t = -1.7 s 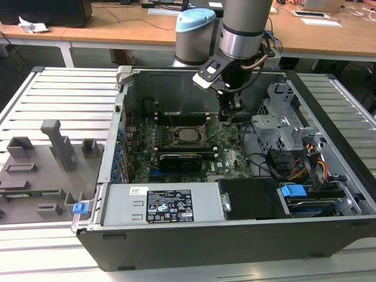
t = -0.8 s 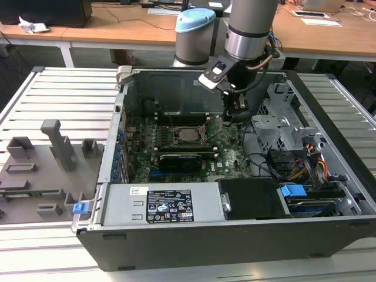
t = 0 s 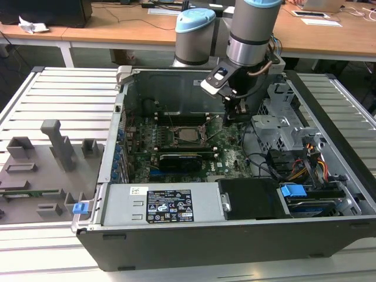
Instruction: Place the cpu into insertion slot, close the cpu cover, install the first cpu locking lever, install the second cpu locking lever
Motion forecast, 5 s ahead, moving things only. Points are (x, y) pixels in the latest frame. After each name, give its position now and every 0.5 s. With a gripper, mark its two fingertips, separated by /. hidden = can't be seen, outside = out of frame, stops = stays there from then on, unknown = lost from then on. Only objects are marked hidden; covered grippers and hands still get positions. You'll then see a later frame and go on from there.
gripper: (227, 125)/(227, 125) (226, 125)/(226, 125) (224, 125)/(224, 125) (222, 125)/(222, 125) (221, 125)/(221, 125) (220, 125)/(220, 125) stops

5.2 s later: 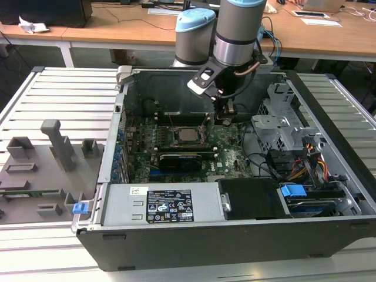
metal CPU socket cover: (207, 124) (207, 124) (206, 124) (206, 123) (205, 123) (204, 123) (203, 122) (203, 122) (201, 124) (191, 132) (189, 133)
gripper: (217, 125)/(217, 125) (217, 125)/(216, 125) (215, 125)/(215, 125) (215, 125)/(215, 125) (213, 125)/(213, 125) (211, 125)/(211, 125) (210, 125)/(210, 125) stops

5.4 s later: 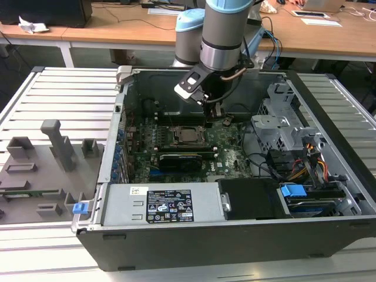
gripper: (207, 128)/(207, 128) (205, 129)/(205, 128) (202, 129)/(202, 128) (194, 130)/(193, 130) (191, 131)/(191, 131) (189, 131)/(189, 131) (188, 131)/(188, 131) (186, 132)/(186, 132) (184, 133)/(184, 133) (183, 135)/(182, 135) (182, 136)/(182, 136)

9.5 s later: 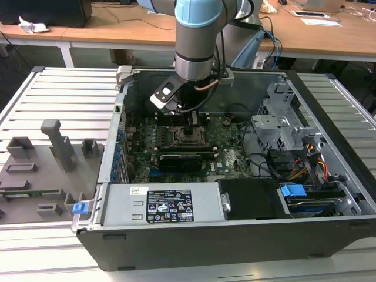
gripper: (188, 134)/(188, 134) (188, 134)/(188, 134) (188, 134)/(188, 133) (188, 133)/(188, 133) (188, 133)/(188, 132) (188, 132)/(188, 132) (189, 132)/(188, 131) (189, 130)/(189, 130) (189, 128)/(189, 128) stops

